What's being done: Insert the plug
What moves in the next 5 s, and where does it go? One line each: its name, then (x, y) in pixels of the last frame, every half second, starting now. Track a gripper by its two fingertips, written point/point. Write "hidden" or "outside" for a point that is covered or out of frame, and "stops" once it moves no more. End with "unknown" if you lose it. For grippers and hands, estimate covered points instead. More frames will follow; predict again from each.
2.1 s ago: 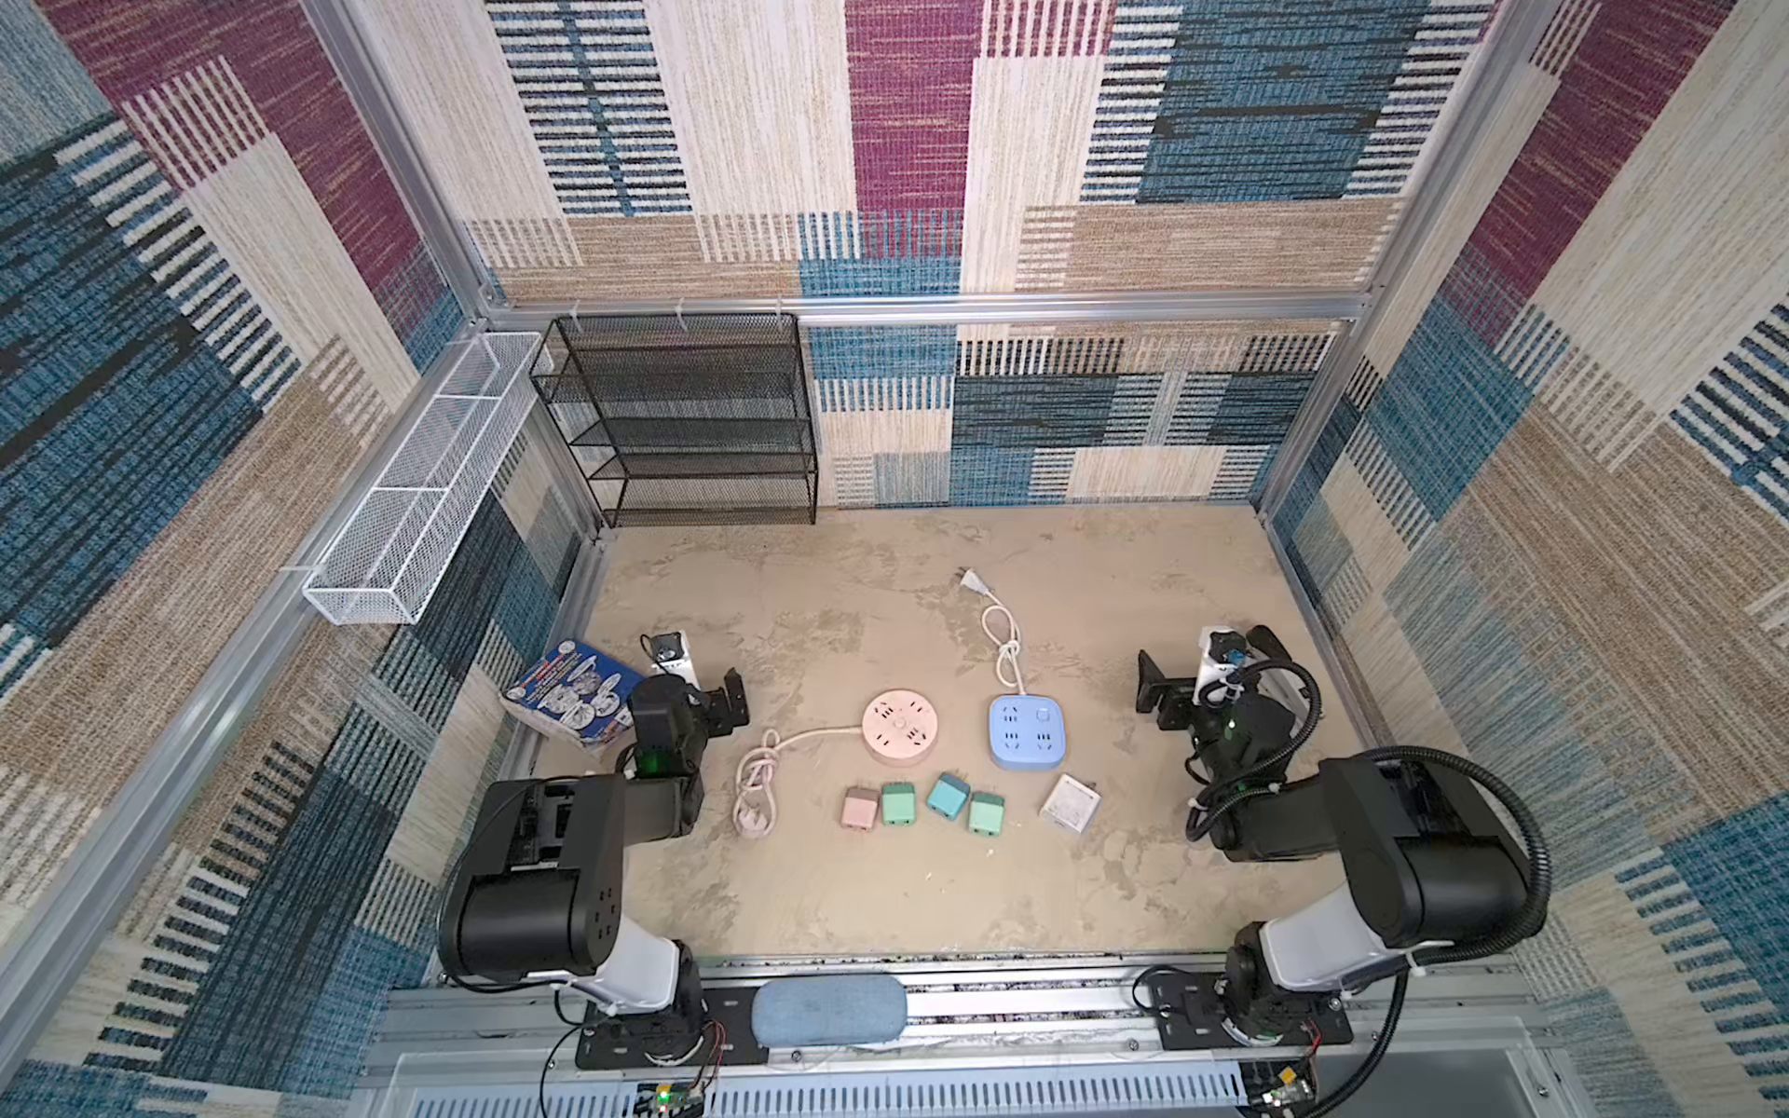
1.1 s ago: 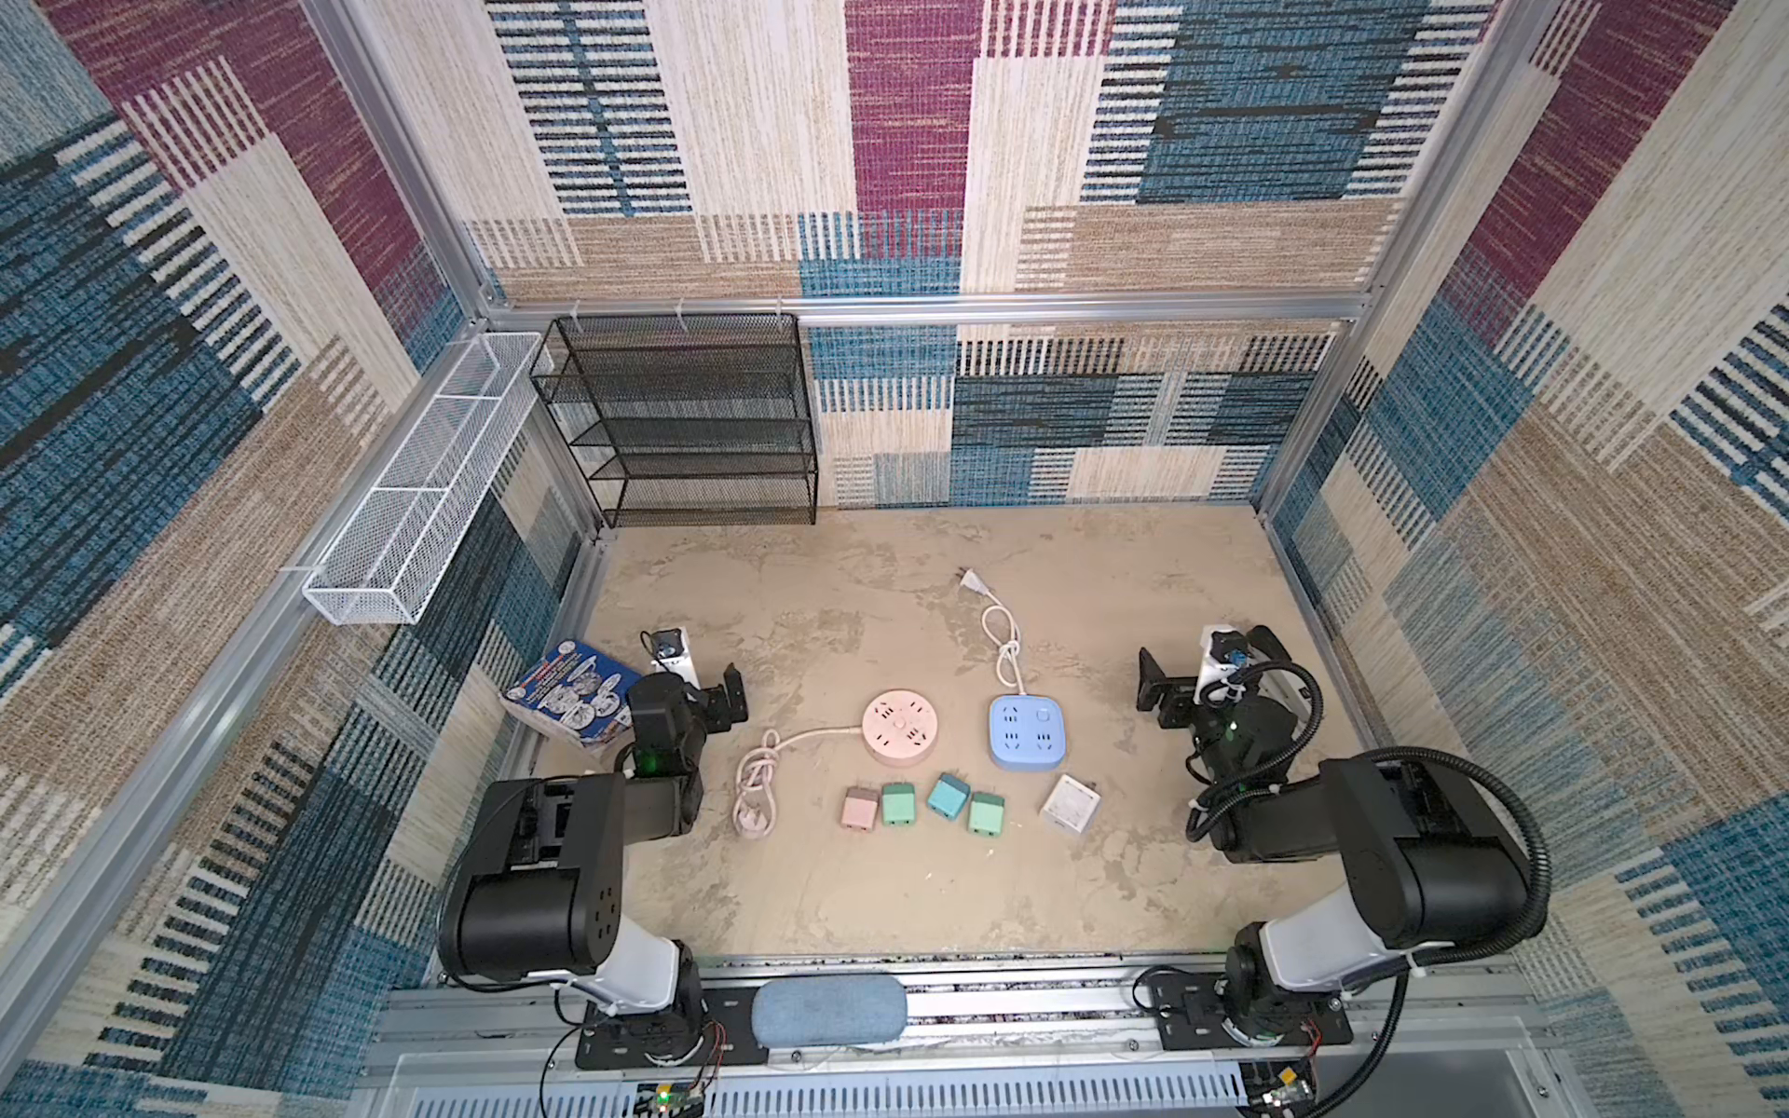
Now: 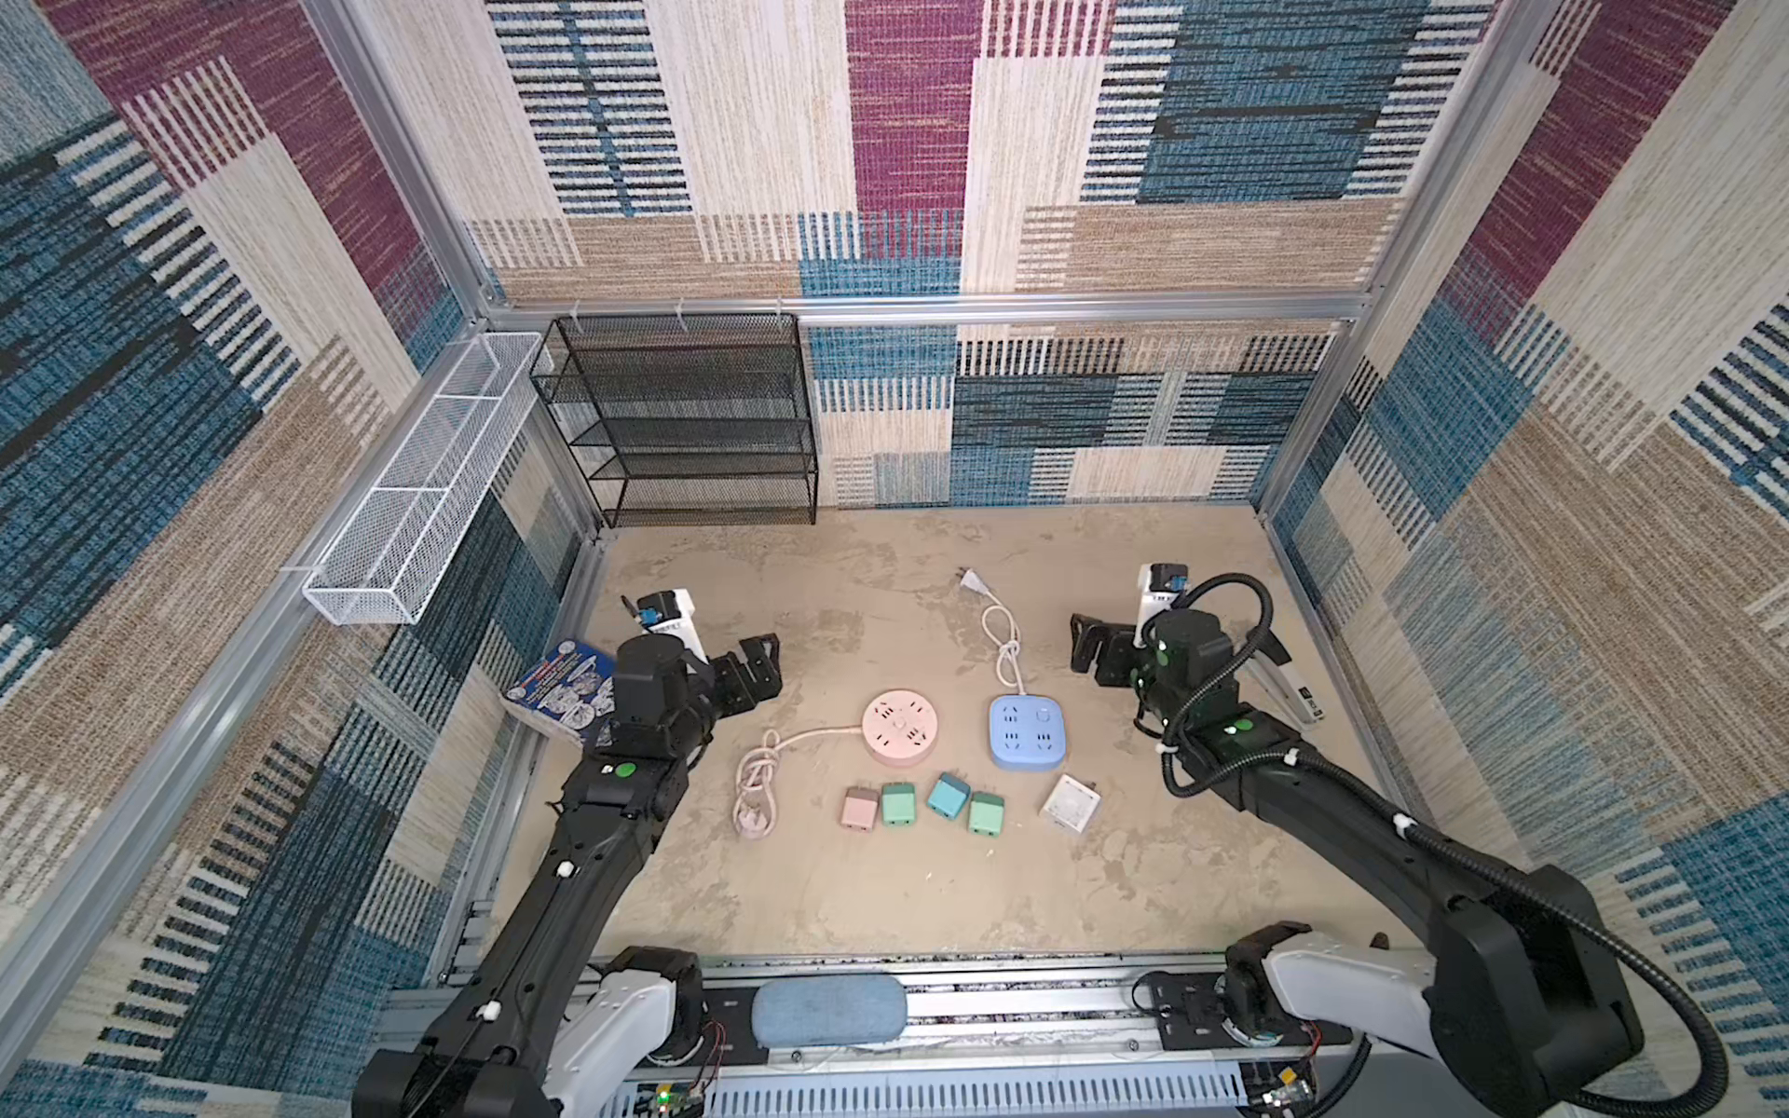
robot's left gripper: (711, 660)/(776, 639) (786, 699)/(864, 706) (825, 716)/(898, 719) (832, 717)/(896, 720) (804, 737)/(867, 737) (805, 748)/(868, 747) (816, 752)/(874, 752) (877, 759)/(920, 757) (910, 771)/(940, 767) stops
robot's right gripper: (1077, 616)/(1146, 622) (1027, 719)/(1096, 718) (1052, 766)/(1118, 777) (1015, 773)/(1073, 775) (974, 800)/(1019, 793) (968, 819)/(1007, 812) (978, 819)/(1001, 815) (947, 813)/(971, 799) (921, 793)/(943, 776) (912, 791)/(933, 773) (905, 784)/(946, 751)

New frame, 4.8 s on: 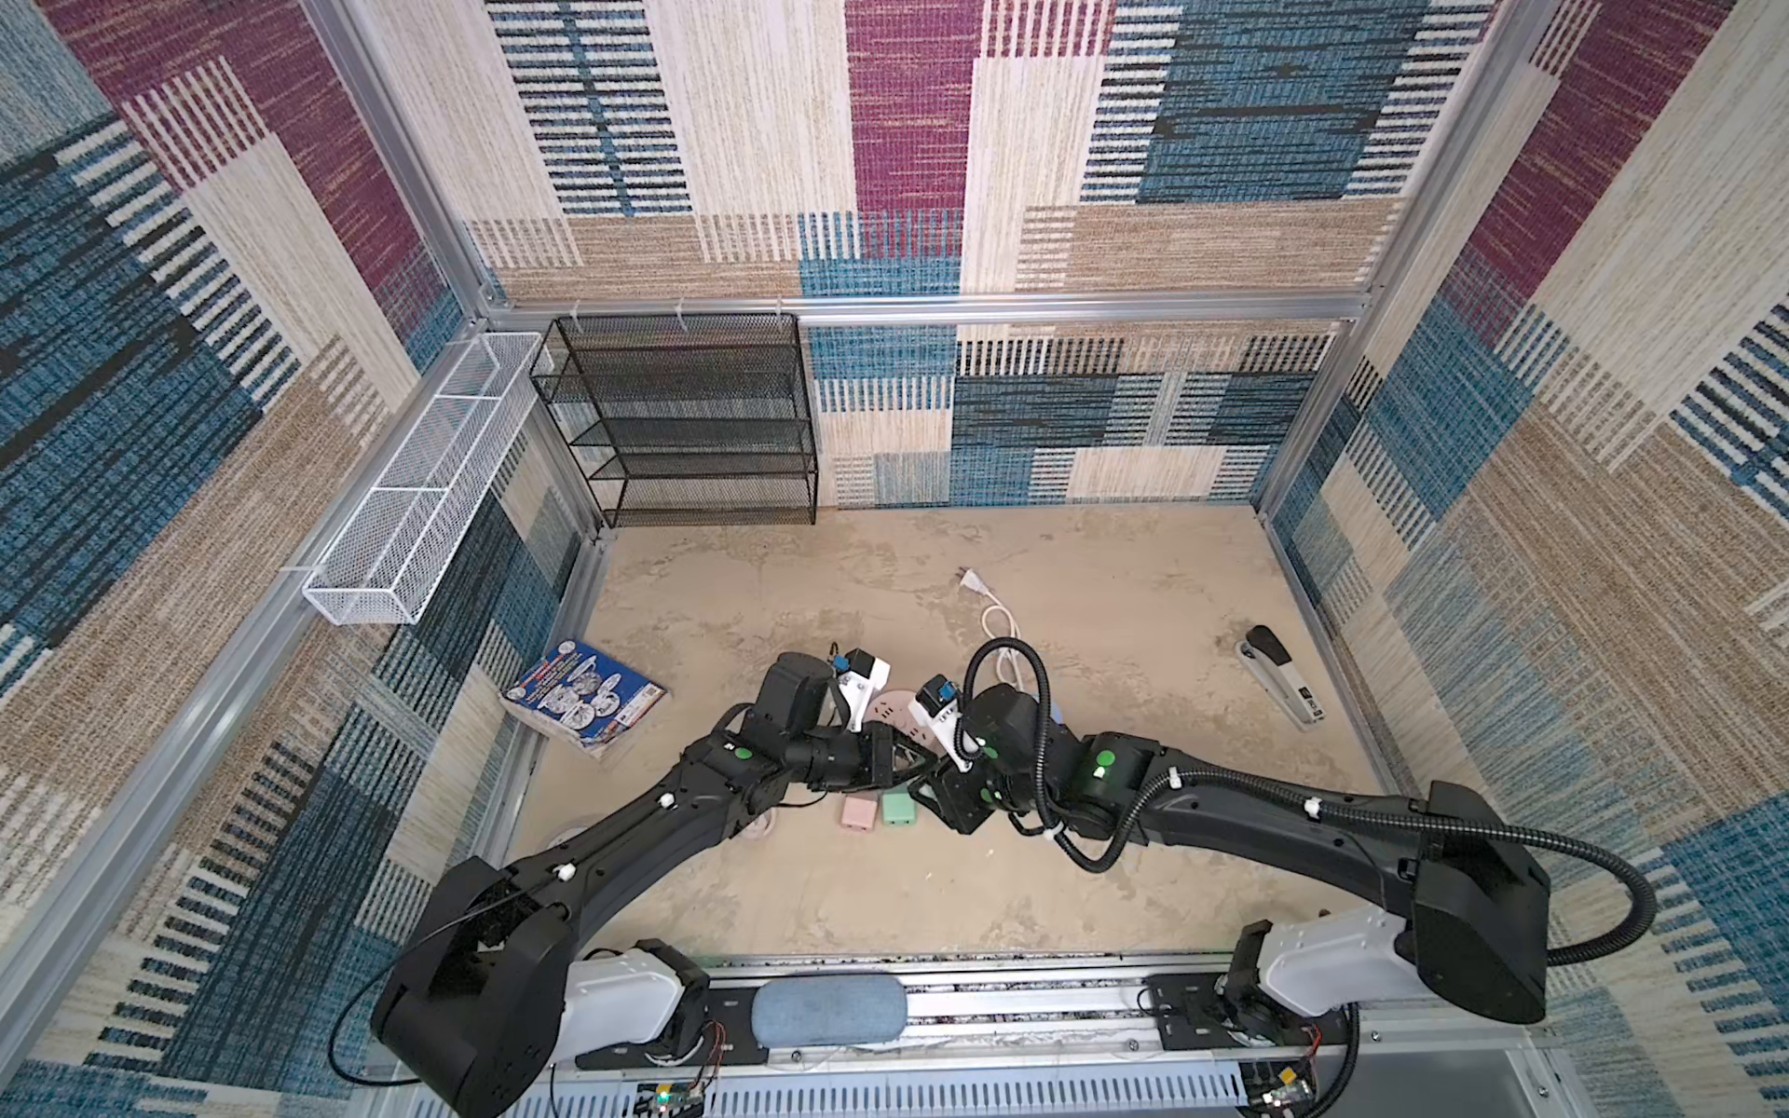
robot's left gripper: (923, 767)/(936, 764) (897, 722)/(907, 714) (903, 703)/(905, 689) (903, 694)/(903, 680) (904, 696)/(905, 682) (904, 697)/(905, 683) (896, 710)/(904, 673) (734, 724)/(803, 693) (724, 761)/(796, 736) (736, 761)/(807, 739) (742, 765)/(812, 744)
robot's right gripper: (912, 789)/(934, 770) (939, 764)/(978, 731) (935, 724)/(971, 687) (913, 722)/(943, 683) (900, 715)/(926, 678) (896, 713)/(916, 684) (898, 710)/(916, 685) (882, 619)/(910, 613) (893, 658)/(920, 649) (896, 683)/(919, 666) (888, 691)/(907, 672)

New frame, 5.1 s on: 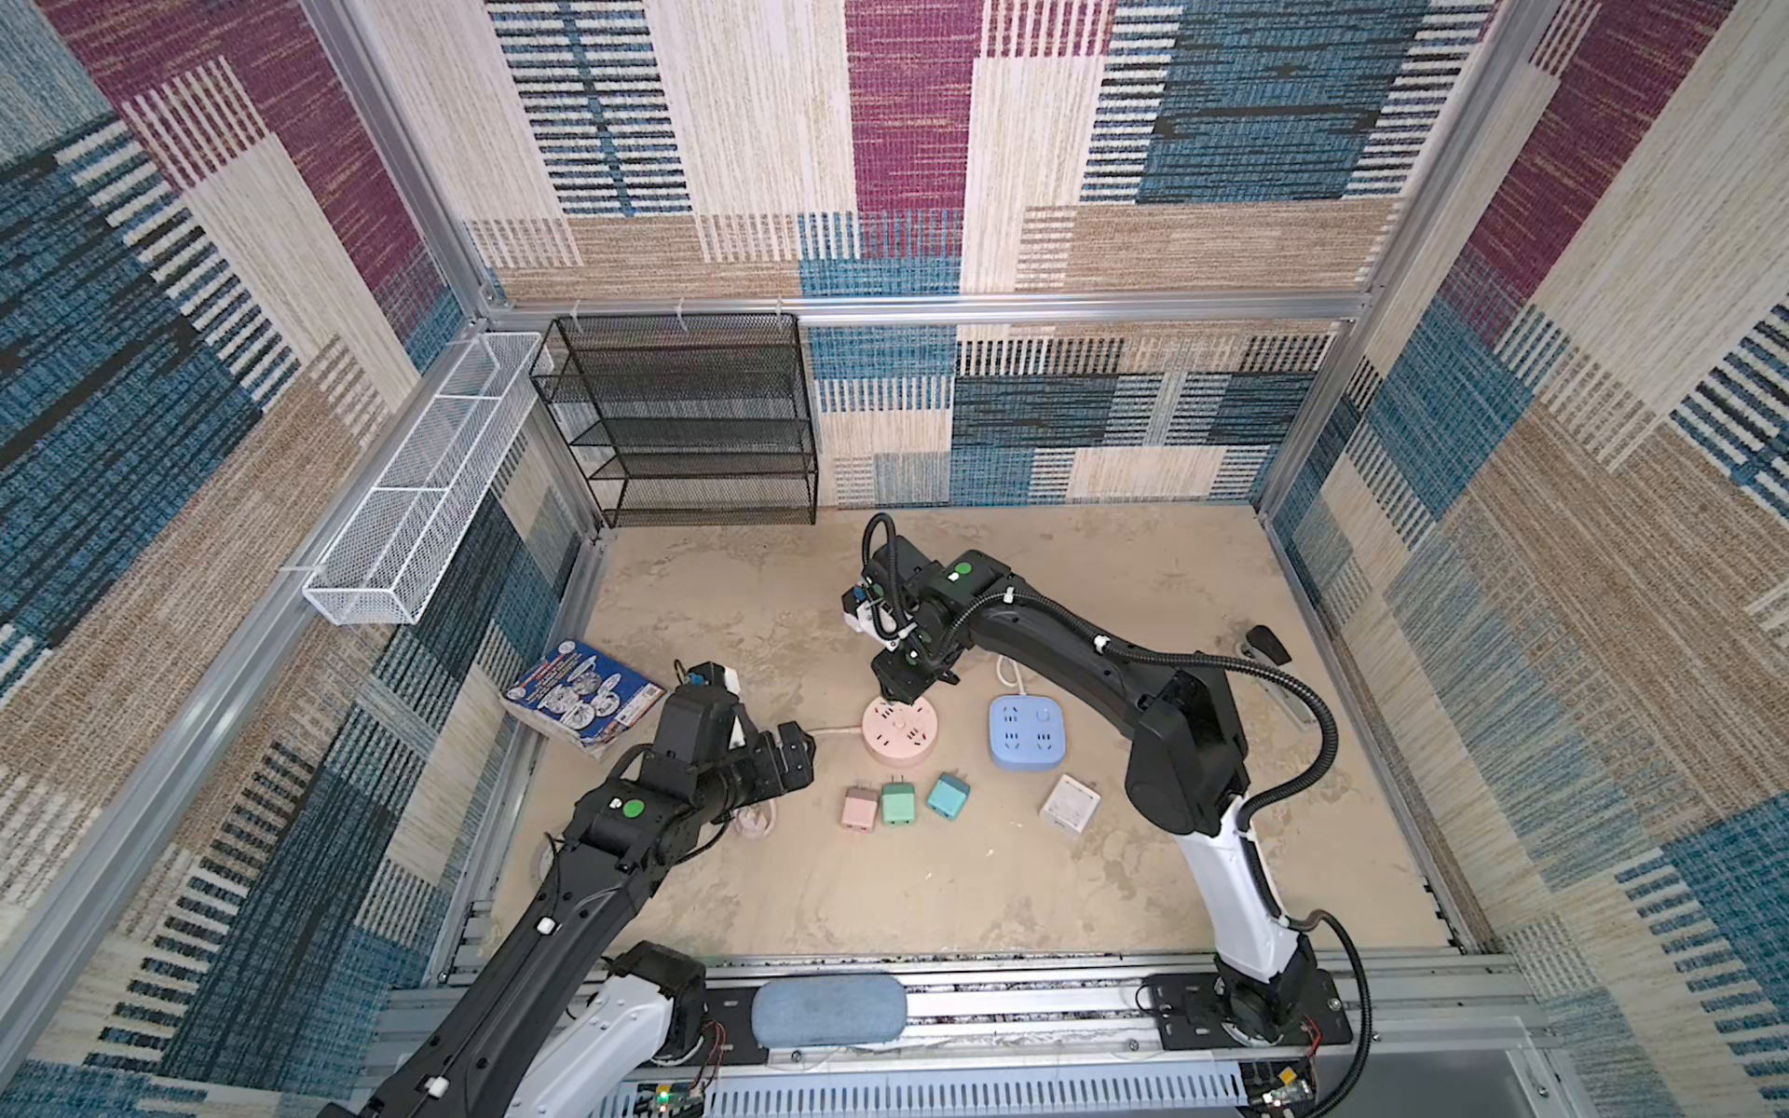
robot's right gripper: (888, 694)/(907, 676) (885, 699)/(904, 681) (884, 710)/(903, 692) (883, 712)/(901, 694) (882, 709)/(901, 691) (881, 710)/(899, 693) (867, 707)/(886, 689) (874, 714)/(894, 696) (867, 715)/(888, 698) (878, 724)/(901, 708) (884, 729)/(907, 715)

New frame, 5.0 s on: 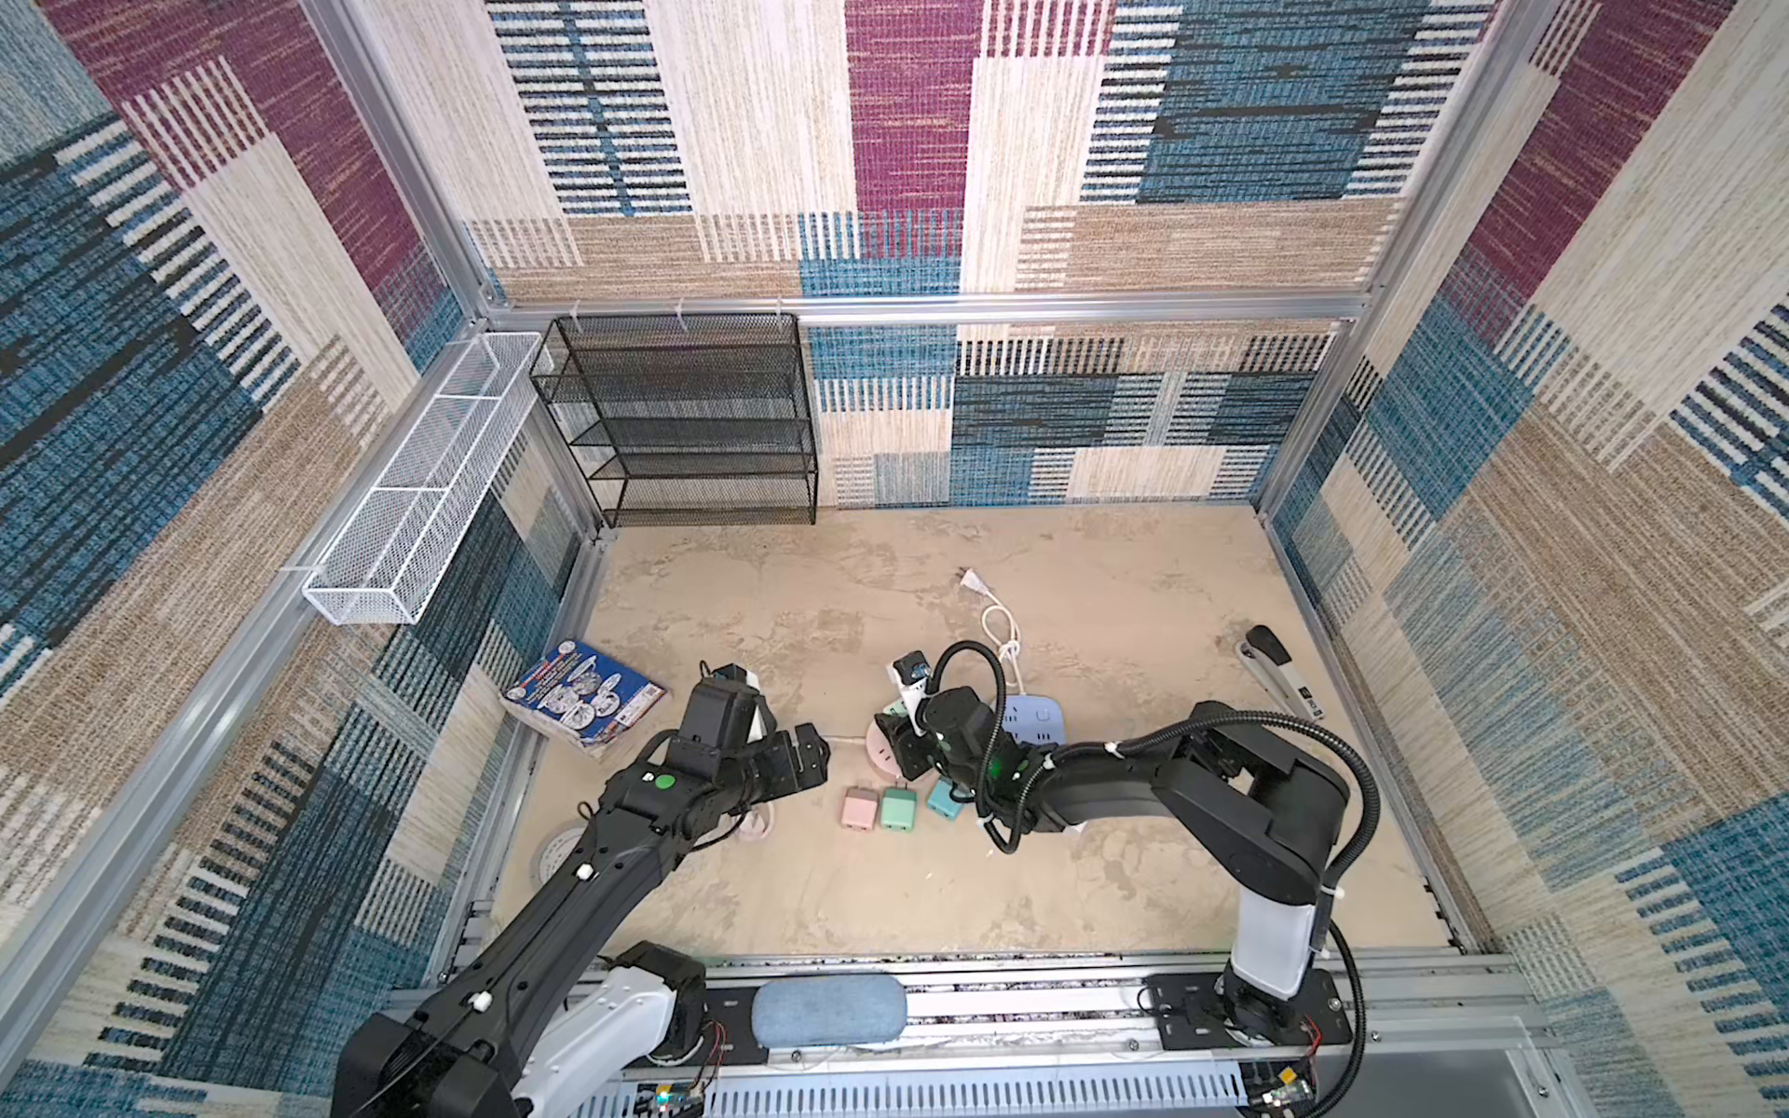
robot's right gripper: (884, 729)/(907, 714) (884, 733)/(908, 719) (859, 717)/(883, 703) (855, 707)/(880, 695) (880, 705)/(906, 694) (894, 721)/(938, 701) (910, 716)/(950, 696) (908, 773)/(943, 754) (899, 799)/(937, 783) (920, 799)/(958, 784) (907, 798)/(941, 784)

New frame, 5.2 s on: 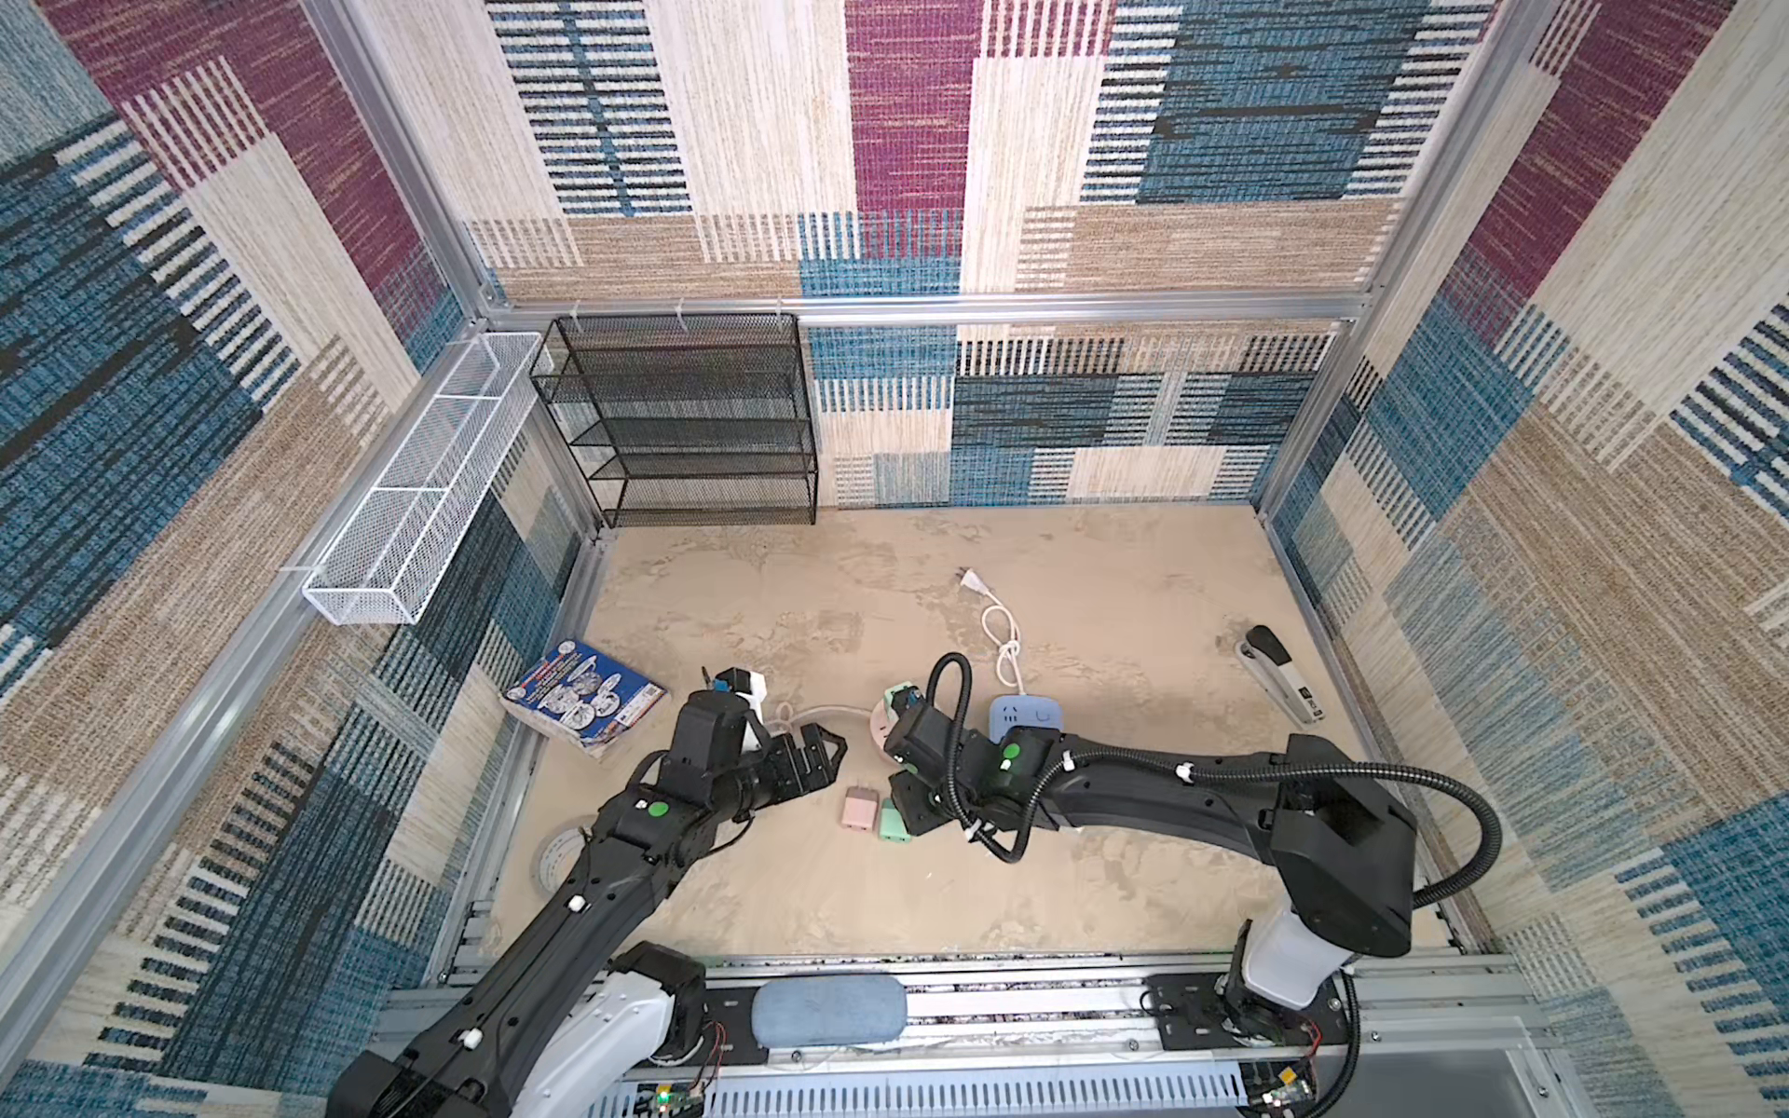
robot's left gripper: (784, 767)/(844, 745) (782, 772)/(842, 749) (786, 769)/(845, 747) (786, 773)/(845, 750) (789, 777)/(848, 754) (794, 779)/(850, 757) (832, 790)/(880, 774) (865, 791)/(903, 776) (886, 790)/(911, 780) (897, 790)/(911, 784) (890, 776)/(903, 771)
robot's right gripper: (895, 799)/(928, 785) (909, 800)/(947, 784) (921, 794)/(967, 785) (939, 805)/(986, 798) (945, 804)/(984, 794) (941, 805)/(969, 796) (931, 805)/(955, 787) (904, 815)/(926, 793) (897, 814)/(918, 790) (894, 809)/(916, 786) (886, 803)/(928, 760)

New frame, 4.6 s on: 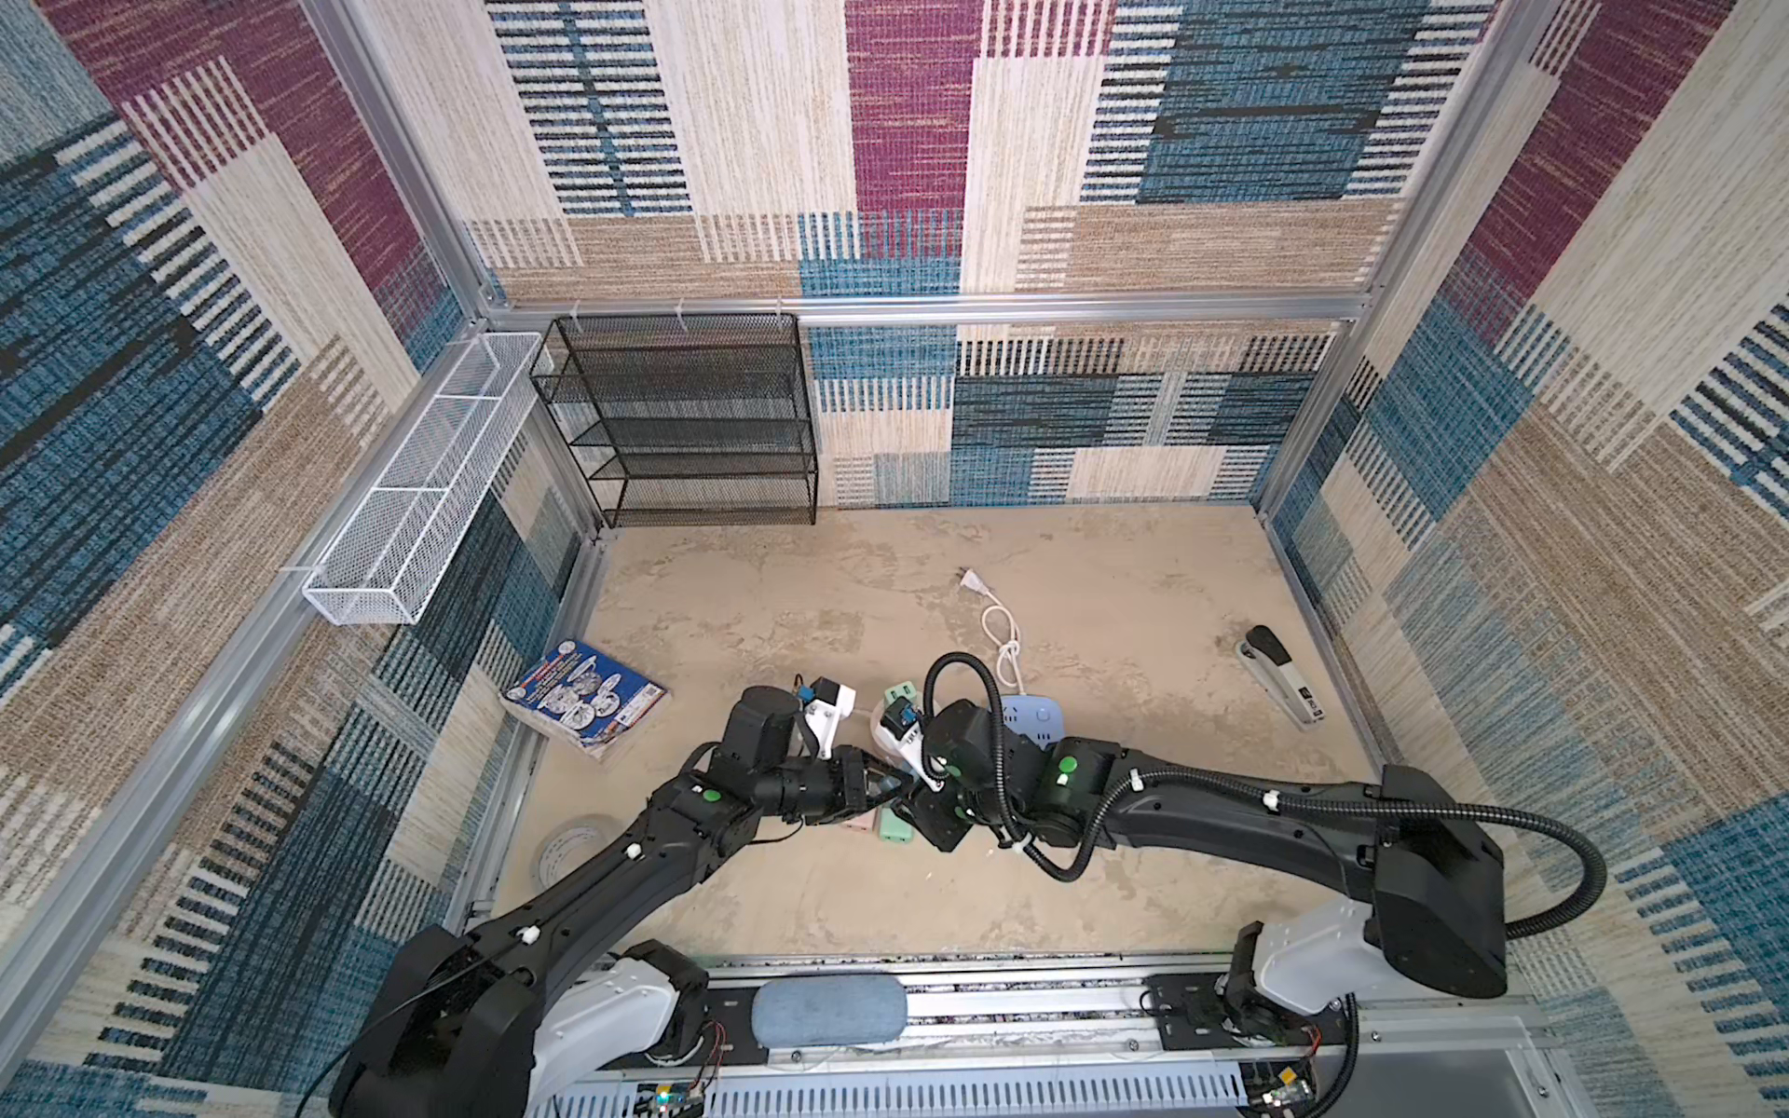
teal plug adapter: hidden hidden (877, 712) (892, 676) (904, 673) (917, 674) (915, 672) (921, 656) (942, 627) (953, 651) (956, 679)
robot's left gripper: (900, 789)/(910, 784) (882, 764)/(895, 758) (864, 714)/(874, 706) (883, 680)/(888, 672) (898, 673)/(900, 665) (911, 679)/(911, 672) (912, 670)/(912, 664) (871, 672)/(884, 651) (771, 709)/(830, 694) (765, 736)/(828, 722) (770, 744)/(831, 730)
robot's right gripper: (894, 809)/(916, 786) (892, 790)/(940, 745) (927, 710)/(953, 703) (928, 699)/(940, 700) (921, 690)/(929, 693) (919, 679)/(924, 682) (917, 669)/(921, 672) (927, 662)/(933, 664) (946, 624)/(961, 621) (959, 651)/(976, 646) (955, 673)/(971, 667)

